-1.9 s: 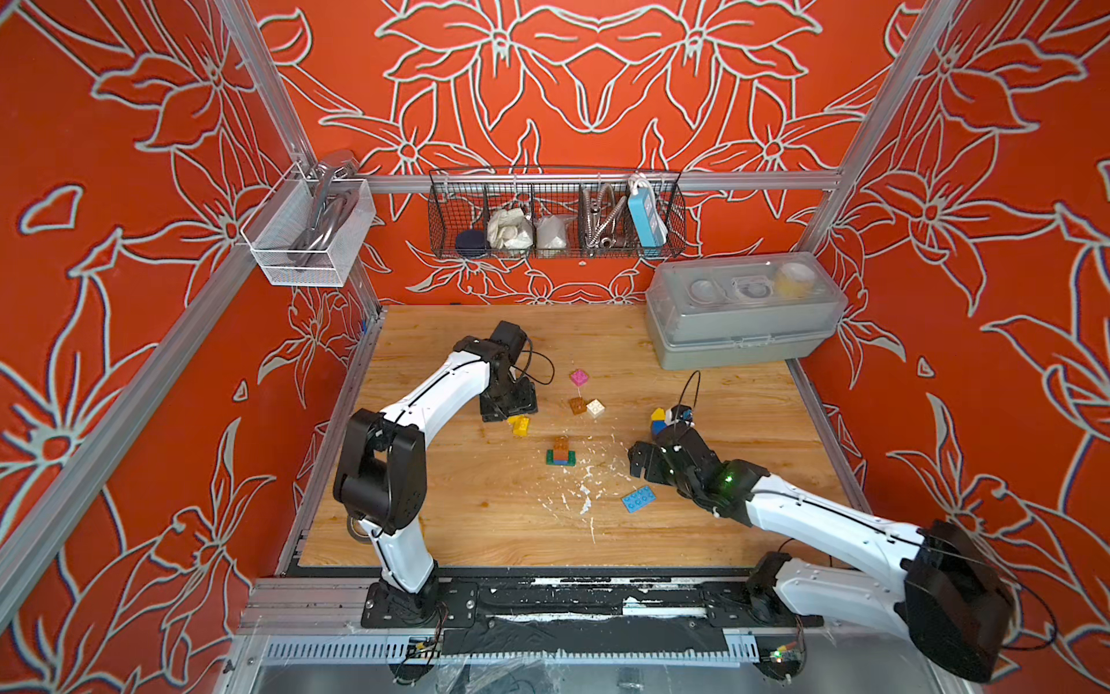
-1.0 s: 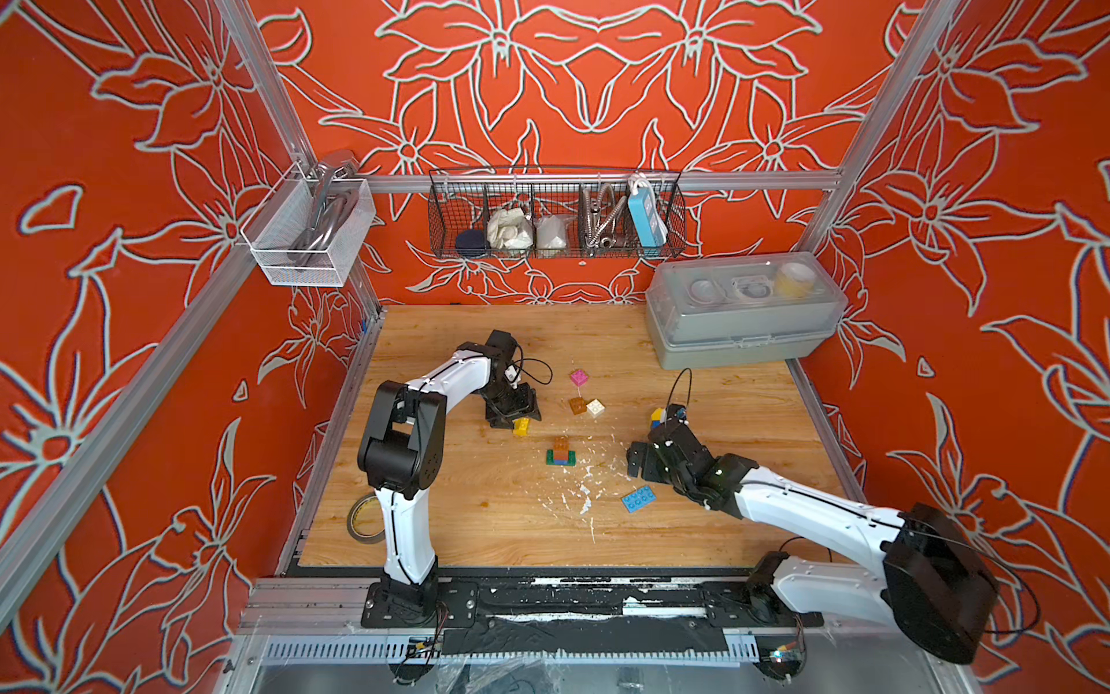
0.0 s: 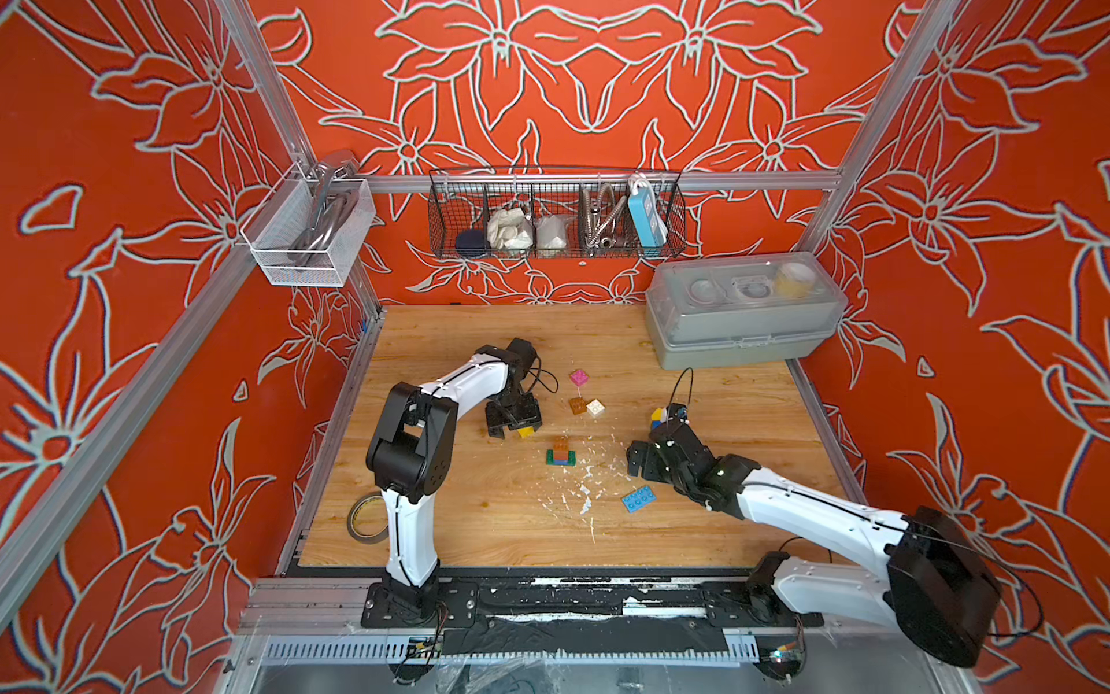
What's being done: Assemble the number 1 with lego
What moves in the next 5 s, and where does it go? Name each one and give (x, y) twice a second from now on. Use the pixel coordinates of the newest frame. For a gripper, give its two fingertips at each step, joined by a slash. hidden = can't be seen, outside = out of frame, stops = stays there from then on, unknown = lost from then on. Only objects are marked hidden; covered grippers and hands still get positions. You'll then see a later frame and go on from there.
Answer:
yellow lego brick: (525, 430) (524, 429) (524, 429) (525, 430) (527, 432) (533, 430) (545, 427) (556, 437) stops
robot's left gripper: (506, 436)/(536, 429) (511, 429)/(536, 421) (511, 429)/(533, 422) (516, 431)/(531, 426) (519, 431)/(532, 428) (519, 426)/(533, 424) (539, 424)/(554, 424) (551, 434)/(565, 435) stops

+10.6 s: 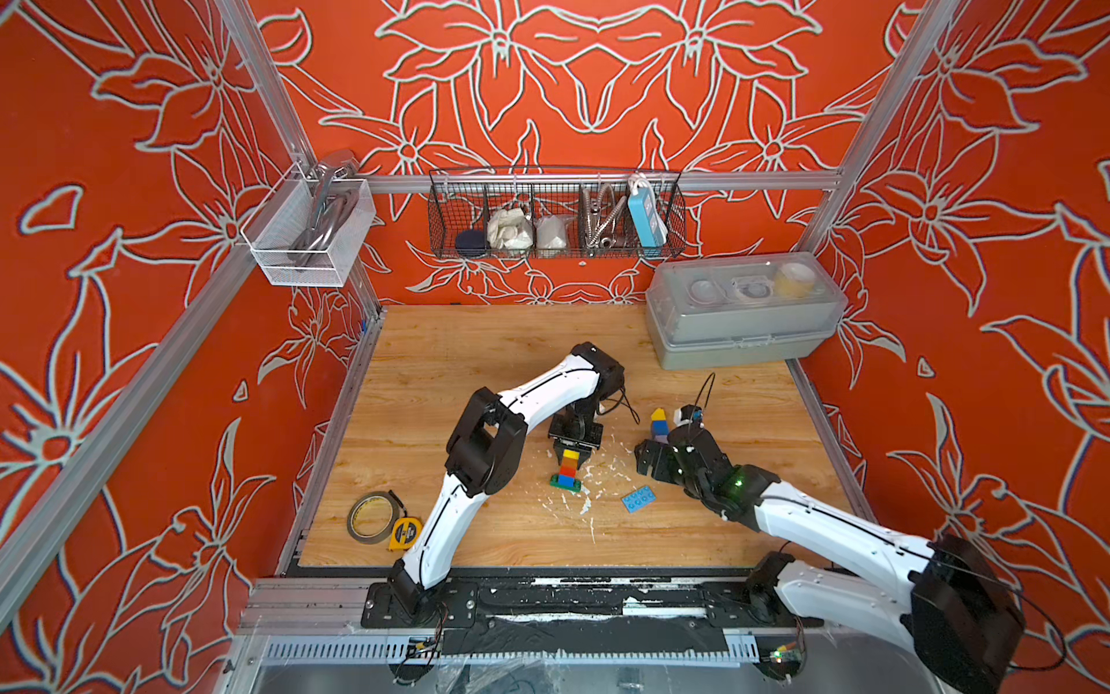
yellow lego brick: (571, 455) (577, 454) (581, 456) (582, 453) (581, 449) (581, 446) (583, 446) (583, 446) hidden hidden (581, 416)
lego stack with dark green base: (567, 477) (574, 477) (577, 477) (579, 475) (578, 473) (578, 472) (578, 472) (578, 472) hidden hidden (574, 439)
robot's left gripper: (562, 464)/(577, 468) (568, 469)/(582, 472) (572, 467)/(587, 470) (575, 464)/(591, 467) (568, 458)/(591, 462) (554, 451)/(598, 458) (533, 489)/(567, 486) (569, 495)/(582, 493) (593, 476)/(601, 474) (577, 459)/(583, 458) (535, 490)/(551, 488)
robot's right gripper: (636, 448)/(676, 457) (638, 450)/(677, 459) (638, 451)/(677, 460) (639, 450)/(678, 459) (638, 449)/(677, 458) (638, 449)/(677, 459) (639, 449)/(677, 459) (646, 452)/(687, 463) (668, 457)/(710, 468) (664, 491)/(705, 496) (641, 497)/(682, 489)

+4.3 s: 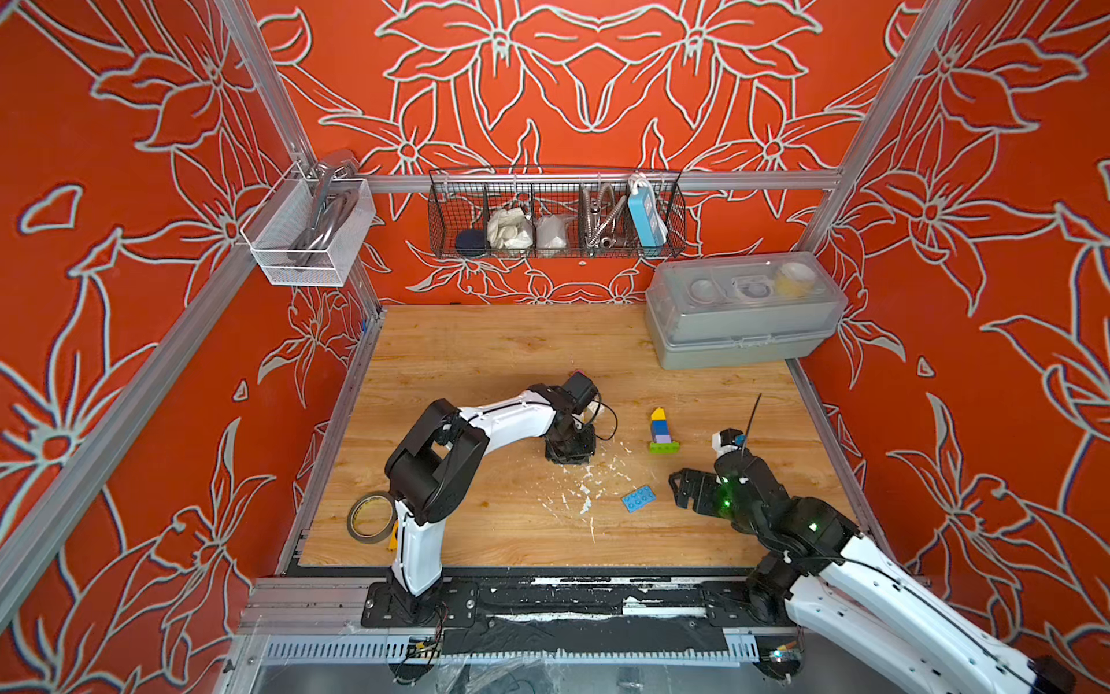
long light blue lego brick: (638, 498) (638, 498) (638, 498) hidden hidden hidden hidden hidden hidden (583, 491) (583, 491)
robot's left gripper: (582, 462)/(589, 461) (562, 472)/(571, 471) (504, 499)/(538, 488) (503, 501)/(538, 489) (500, 504)/(534, 490) (496, 505)/(529, 491) (491, 505)/(523, 490) (490, 505)/(523, 491) (491, 505)/(523, 491) (494, 502)/(529, 488) (496, 499)/(532, 485)
robot's right gripper: (671, 478)/(713, 486) (652, 506)/(694, 502) (627, 502)/(665, 488) (620, 507)/(657, 487) (623, 510)/(653, 493) (618, 499)/(647, 494) (571, 494)/(601, 492) (563, 494)/(599, 493) (571, 442)/(609, 442) (587, 416)/(612, 409) (592, 416)/(618, 405)

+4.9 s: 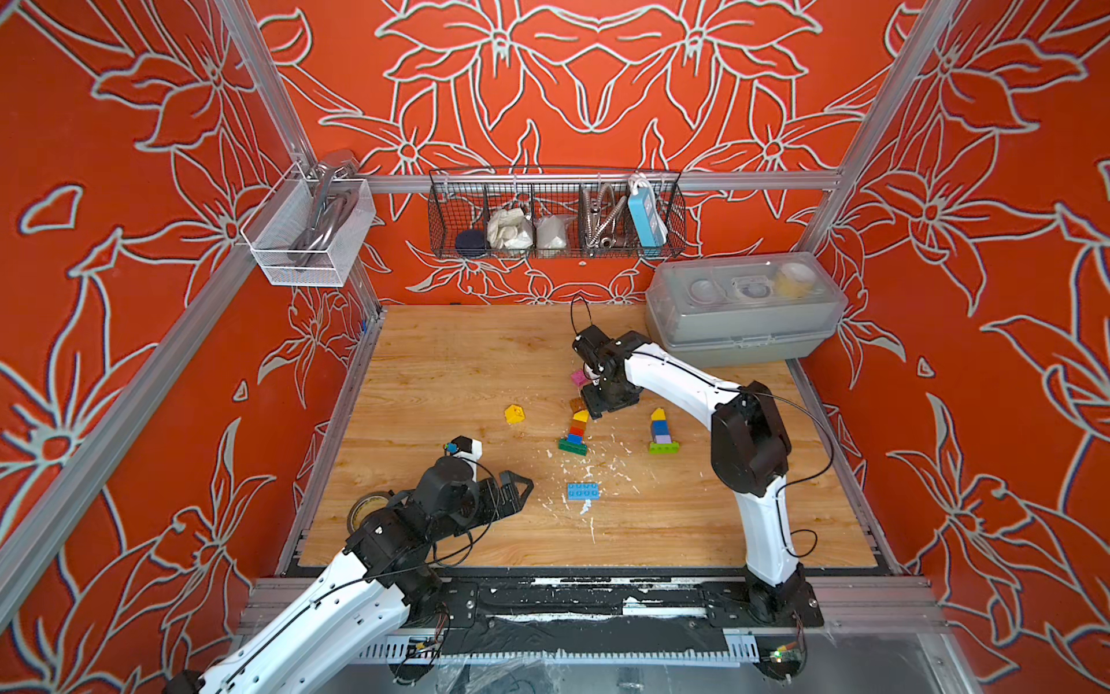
robot's right gripper: (593, 414)/(617, 404) (593, 420)/(618, 409) (591, 416)/(616, 407) (592, 407)/(609, 401) (604, 415)/(618, 414) (598, 445)/(614, 445) (582, 480)/(598, 480) (576, 485)/(592, 484) stops

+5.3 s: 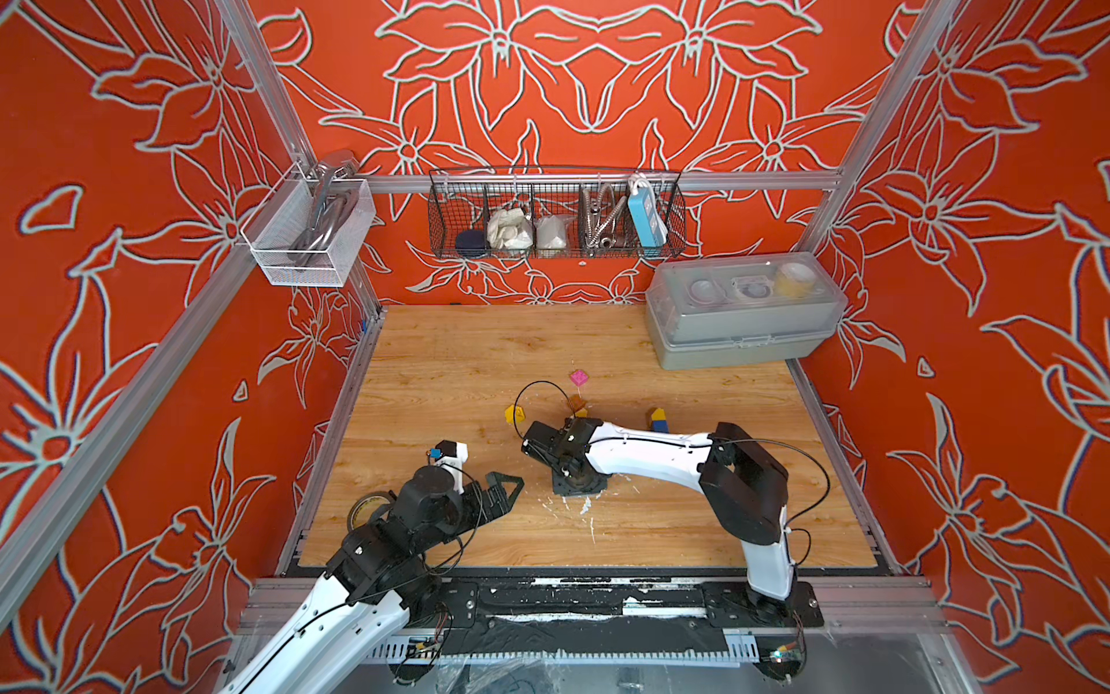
robot's right gripper: (571, 486)/(587, 485) (572, 488)/(587, 486) (571, 487)/(587, 485) (569, 486)/(592, 483) (568, 485)/(594, 482) (566, 481)/(593, 478) (576, 471)/(603, 469) stops

